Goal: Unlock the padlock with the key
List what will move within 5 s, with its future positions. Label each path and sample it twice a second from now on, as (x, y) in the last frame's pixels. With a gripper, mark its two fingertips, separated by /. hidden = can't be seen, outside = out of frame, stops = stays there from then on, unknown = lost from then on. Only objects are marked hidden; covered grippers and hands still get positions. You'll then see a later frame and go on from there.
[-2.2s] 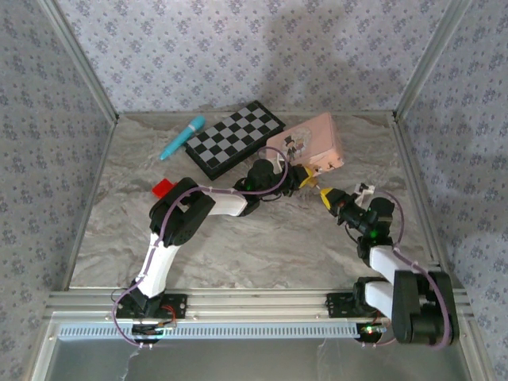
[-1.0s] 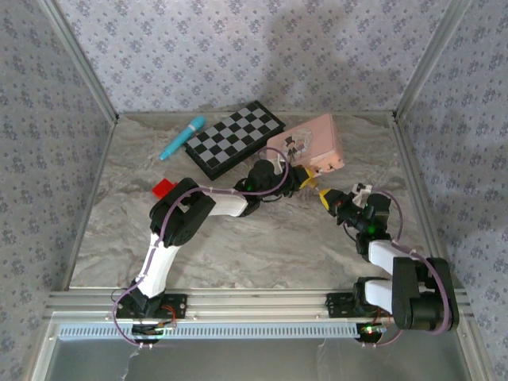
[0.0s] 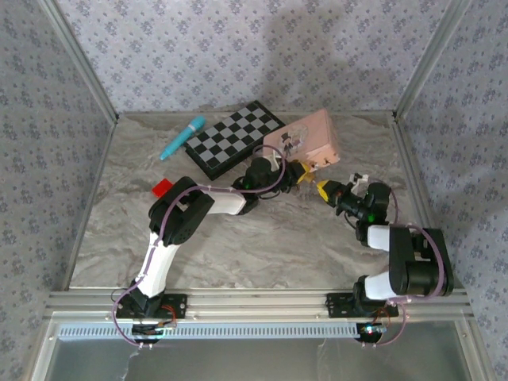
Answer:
pink tin box: (302, 143) (300, 141) (298, 140) (299, 141) (300, 141) (303, 138) (300, 143) (302, 150) (307, 160) (310, 168) (310, 168)
brass padlock: (308, 175) (306, 173) (305, 172) (305, 173) (306, 172) (305, 167) (305, 171) (307, 184) (306, 195) (305, 203) (302, 199)
small metal key: (314, 183) (312, 180) (310, 179) (311, 180) (311, 179) (310, 173) (310, 177) (311, 191) (309, 202) (307, 211) (305, 208)
robot's left gripper: (308, 170)/(309, 169) (307, 167)/(308, 167) (306, 167)/(306, 166) (307, 169)/(307, 168) (306, 168)/(307, 167) (306, 159)/(306, 158) (305, 163)/(305, 163) (306, 176)/(307, 175) (306, 180)/(307, 180) (305, 197)/(307, 197) (285, 199)/(299, 195)
robot's right gripper: (318, 184)/(318, 184) (316, 181)/(316, 181) (312, 181)/(313, 181) (312, 179)/(312, 179) (311, 180)/(311, 180) (311, 171)/(311, 171) (313, 170)/(310, 176) (318, 182)/(319, 192) (324, 193)/(333, 200) (321, 199)/(331, 203) (317, 201)/(329, 204)

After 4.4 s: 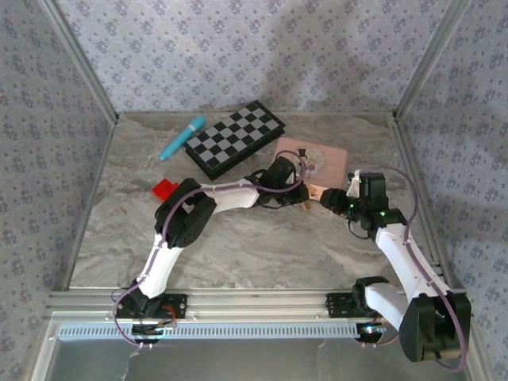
pink tin box: (310, 168) (310, 168) (310, 168) (310, 169) (312, 169) (314, 168) (314, 168) (313, 167) (307, 166) (302, 164) (298, 164)
brass padlock: (306, 203) (303, 200) (300, 198) (304, 203) (309, 203) (311, 202) (313, 202) (310, 199) (304, 199) (298, 199) (296, 200)
small metal key: (308, 211) (305, 209) (304, 207) (307, 211) (310, 210) (314, 208) (318, 208) (316, 206) (310, 206) (303, 206) (300, 207)
robot's left gripper: (306, 197)/(307, 196) (289, 200)/(303, 196) (275, 194)/(288, 187) (292, 207)/(304, 201) (303, 197)/(309, 194) (305, 195)/(305, 195) (307, 193)/(307, 193) (307, 191)/(307, 191) (302, 192)/(303, 191) (295, 193)/(301, 188) (288, 200)/(295, 196)
robot's right gripper: (322, 197)/(332, 202) (318, 201)/(330, 204) (303, 210)/(317, 209) (320, 210)/(331, 212) (334, 202)/(343, 206) (323, 207)/(332, 210) (318, 206)/(324, 212) (312, 194)/(314, 201) (308, 195)/(308, 198) (302, 193)/(302, 197) (301, 193)/(302, 196)

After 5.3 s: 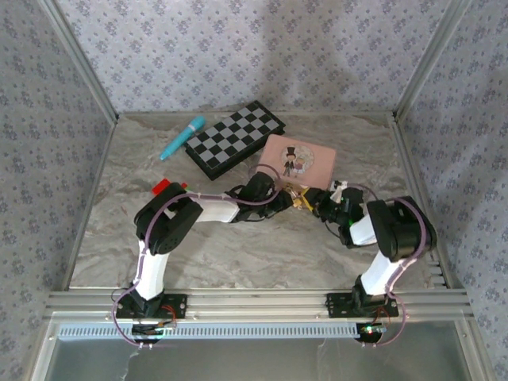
brass padlock: (296, 201) (292, 199) (287, 198) (285, 201) (288, 202) (294, 201) (298, 199) (298, 196) stops
small metal key: (300, 208) (295, 207) (290, 205) (286, 208) (288, 210) (293, 209) (299, 207) (300, 203) (302, 202) stops
robot's left gripper: (281, 208)/(290, 202) (263, 210)/(273, 204) (259, 201)/(268, 195) (271, 205)/(281, 200) (282, 201)/(291, 199) (287, 201)/(296, 200) (297, 199)/(299, 199) (298, 192)/(299, 191) stops
robot's right gripper: (303, 192)/(304, 197) (294, 195)/(304, 196) (289, 200)/(300, 198) (286, 205)/(297, 205) (302, 200)/(314, 201) (312, 201)/(323, 203) (316, 203)/(327, 206) (308, 209)/(314, 215) (304, 199)/(306, 204) (300, 200)/(301, 202) (301, 198)/(301, 199)

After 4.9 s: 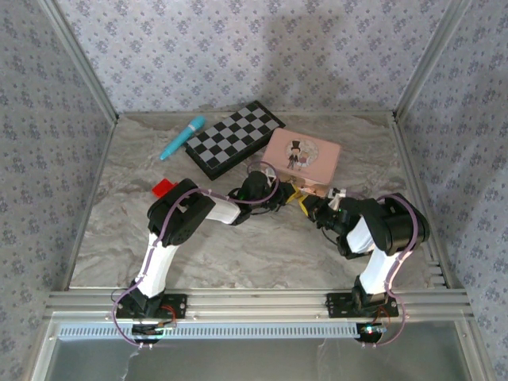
pink tin box: (301, 161) (302, 156) (300, 150) (304, 152) (307, 159) (310, 165) stops
brass padlock: (297, 194) (301, 185) (303, 166) (304, 174) (300, 184) (294, 193) (291, 194) stops
small metal key: (301, 201) (305, 192) (307, 172) (308, 181) (303, 191) (297, 200) hidden hidden hidden hidden hidden
robot's left gripper: (296, 192)/(297, 191) (299, 183)/(299, 182) (302, 156)/(302, 155) (305, 165)/(305, 165) (299, 188)/(300, 187) (294, 194)/(296, 193) (264, 200)/(272, 193) (234, 192)/(241, 185) (232, 191)/(240, 184) (232, 191)/(240, 183) (237, 189)/(245, 183)
robot's right gripper: (300, 199)/(301, 200) (304, 190)/(304, 190) (307, 164)/(307, 164) (311, 173)/(311, 174) (318, 183)/(318, 192) (326, 189)/(335, 197) (293, 191)/(308, 191) (281, 201)/(295, 196) (289, 203)/(300, 197) (292, 201)/(301, 197) (295, 199)/(297, 198)

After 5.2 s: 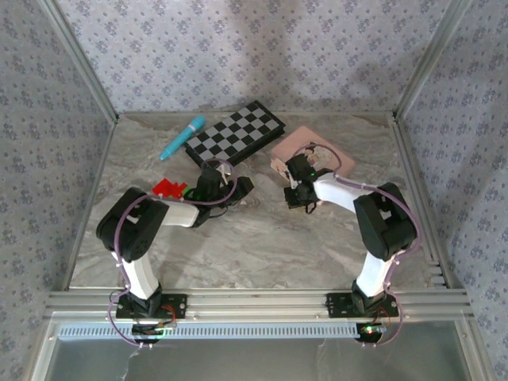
pink tin box: (312, 165) (310, 166) (306, 164) (306, 164) (305, 164) (298, 160) stops
brass padlock: (291, 193) (291, 193) (291, 193) (291, 194) (290, 194) (288, 192) (287, 191) (275, 189) (262, 186) (259, 198) (257, 209)
robot's left gripper: (246, 189)/(253, 183) (278, 181)/(283, 176) (289, 183)/(292, 181) (292, 183)/(292, 183) (288, 181)/(288, 181) (285, 179)/(285, 179) (283, 178)/(283, 178) (279, 177)/(279, 177) (263, 170)/(263, 170) (254, 179)/(254, 179) (254, 205)/(254, 205)
robot's right gripper: (293, 201)/(296, 200) (289, 199)/(291, 199) (287, 200)/(289, 200) (289, 194)/(304, 195) (323, 186)/(339, 198) (318, 176)/(331, 189) (320, 177)/(330, 191) (320, 178)/(330, 192) (326, 178)/(336, 191) (329, 171)/(347, 184) (350, 179)/(374, 189)

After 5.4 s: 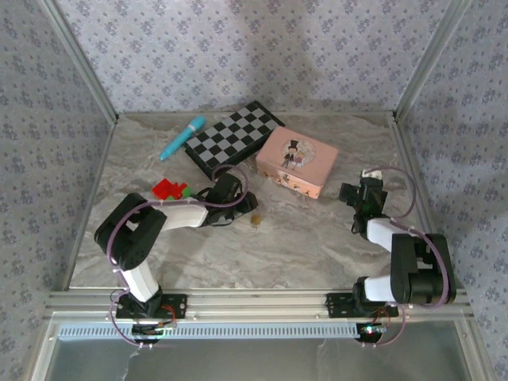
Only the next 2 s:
robot's left gripper: (244, 208)/(254, 202) (171, 175)/(186, 167) (139, 191)/(156, 186) (141, 184)/(167, 180) (143, 183)/(170, 180)

